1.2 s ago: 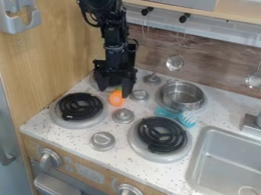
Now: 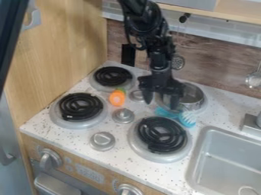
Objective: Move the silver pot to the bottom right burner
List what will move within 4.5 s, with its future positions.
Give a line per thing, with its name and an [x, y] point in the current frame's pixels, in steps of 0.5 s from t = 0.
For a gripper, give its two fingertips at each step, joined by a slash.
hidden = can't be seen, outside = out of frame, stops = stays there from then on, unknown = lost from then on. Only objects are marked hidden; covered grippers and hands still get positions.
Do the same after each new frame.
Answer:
silver pot: [182, 96] [182, 96] [182, 96] [183, 97] [188, 102] [180, 108] [172, 114] [164, 120] [160, 122] [158, 123]
teal dish brush: [177, 116] [177, 116] [177, 116] [178, 118] [186, 121] [190, 123] [194, 125] [199, 127] stops
black robot gripper: [148, 104]/[173, 110] [149, 95]/[175, 98] [151, 91]/[176, 94] [155, 104]/[172, 104] [165, 106]/[172, 105] [156, 110]/[164, 109] [148, 114]/[155, 113] [139, 118]/[147, 117] [130, 109]/[148, 110] [124, 99]/[150, 103]

